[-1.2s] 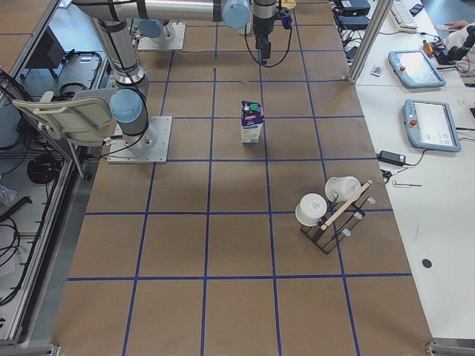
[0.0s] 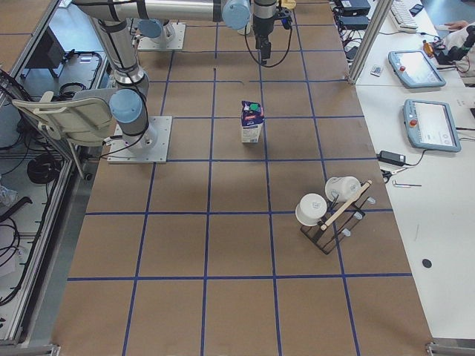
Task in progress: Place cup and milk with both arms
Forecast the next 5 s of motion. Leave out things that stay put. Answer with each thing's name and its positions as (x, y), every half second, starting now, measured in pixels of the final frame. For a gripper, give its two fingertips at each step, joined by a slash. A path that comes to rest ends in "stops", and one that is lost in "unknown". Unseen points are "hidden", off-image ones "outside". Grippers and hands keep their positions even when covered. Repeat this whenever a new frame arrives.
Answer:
blue and white milk carton: (252, 122) (252, 122) (252, 122) (252, 122) (252, 122) (252, 122) (252, 122) (252, 122) (252, 121) (254, 115) (256, 109)
right gripper: (265, 64)/(263, 59) (265, 64)/(263, 59) (265, 64)/(263, 59) (265, 64)/(263, 59) (265, 66)/(264, 61) (266, 70)/(264, 65) (261, 90)/(260, 83) (257, 110)/(256, 101) (255, 122)/(254, 111) (256, 112)/(255, 103) (258, 103)/(257, 95)

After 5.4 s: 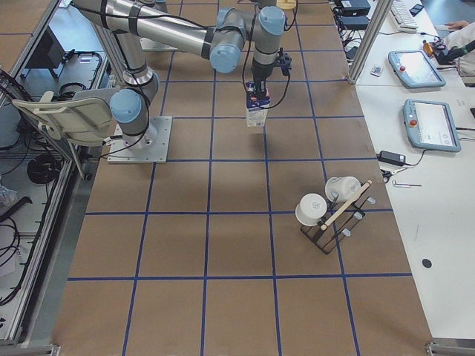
blue and white milk carton: (257, 105) (256, 100) (256, 93) (263, 75) (267, 71) (269, 74) (269, 76) (269, 78) stops
right gripper: (259, 96)/(258, 90) (258, 90)/(257, 84) (257, 83)/(257, 77) (264, 65)/(263, 59) (268, 62)/(267, 56) (271, 64)/(270, 58) (272, 65)/(271, 58) (273, 66)/(272, 59) (274, 67)/(273, 59) (276, 59)/(275, 51) (279, 50)/(277, 43)

